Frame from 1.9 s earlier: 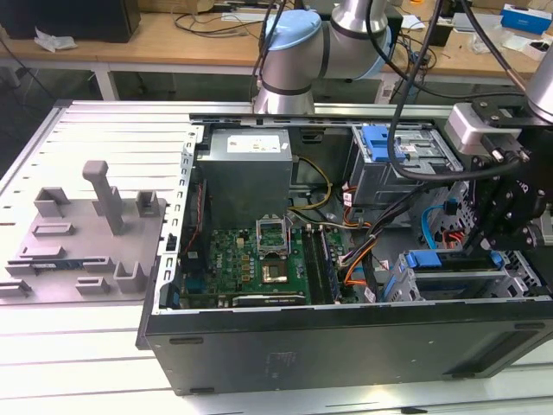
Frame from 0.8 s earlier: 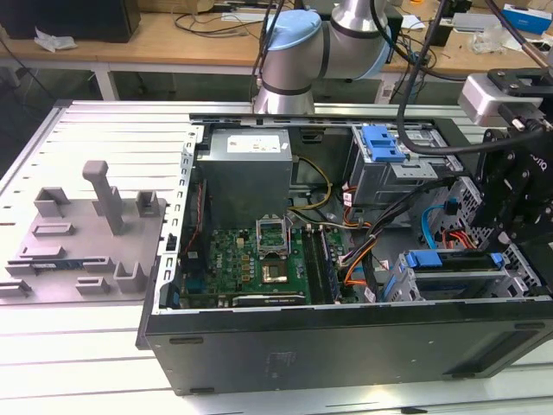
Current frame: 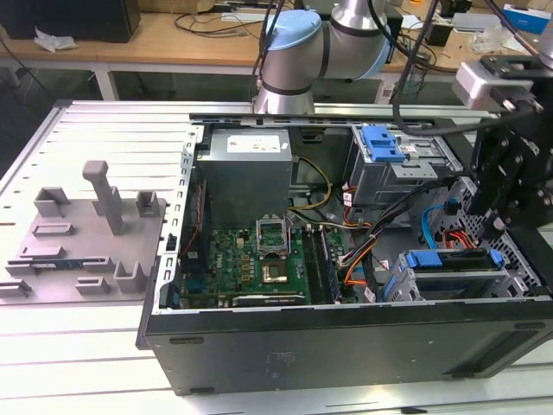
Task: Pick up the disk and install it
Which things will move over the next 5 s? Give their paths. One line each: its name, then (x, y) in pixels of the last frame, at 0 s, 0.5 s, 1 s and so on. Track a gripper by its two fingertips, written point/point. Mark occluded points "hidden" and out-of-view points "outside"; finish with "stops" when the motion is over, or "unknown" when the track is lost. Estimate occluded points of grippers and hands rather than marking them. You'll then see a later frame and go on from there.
gripper: (473, 206)/(485, 227) (466, 196)/(479, 213) (461, 193)/(475, 208) (455, 199)/(469, 213) (452, 200)/(466, 214) (451, 201)/(462, 212) (450, 200)/(460, 210) stops

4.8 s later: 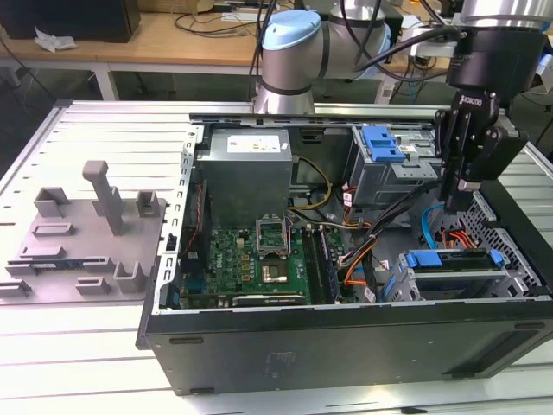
gripper: (448, 200)/(457, 208) (449, 201)/(459, 209) (448, 200)/(457, 208) (448, 202)/(454, 207) (449, 204)/(455, 208) (449, 205)/(454, 209) (450, 207)/(452, 208) (449, 210)/(451, 212) (458, 213)/(461, 215) (454, 214)/(455, 217) (451, 216)/(453, 219)

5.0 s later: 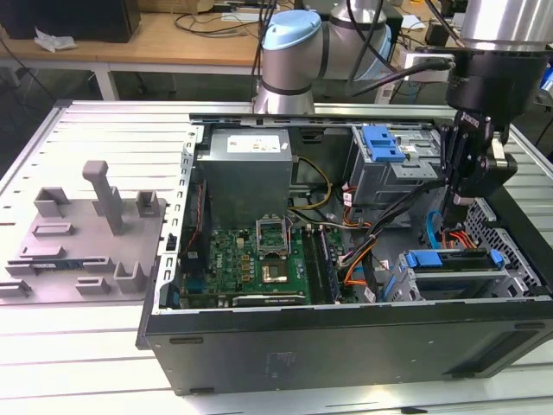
gripper: (451, 216)/(453, 219) (454, 217)/(456, 220) (454, 218)/(456, 221) (456, 226)/(458, 229) (456, 227)/(458, 231) (459, 233)/(461, 237) (459, 234)/(461, 238) (455, 231)/(457, 235) (457, 231)/(459, 236) stops

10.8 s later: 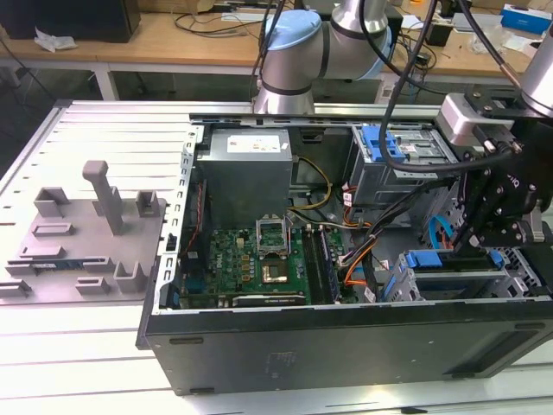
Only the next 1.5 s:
gripper: (461, 246)/(463, 251) (460, 247)/(462, 252) (461, 241)/(466, 251) (471, 223)/(479, 238)

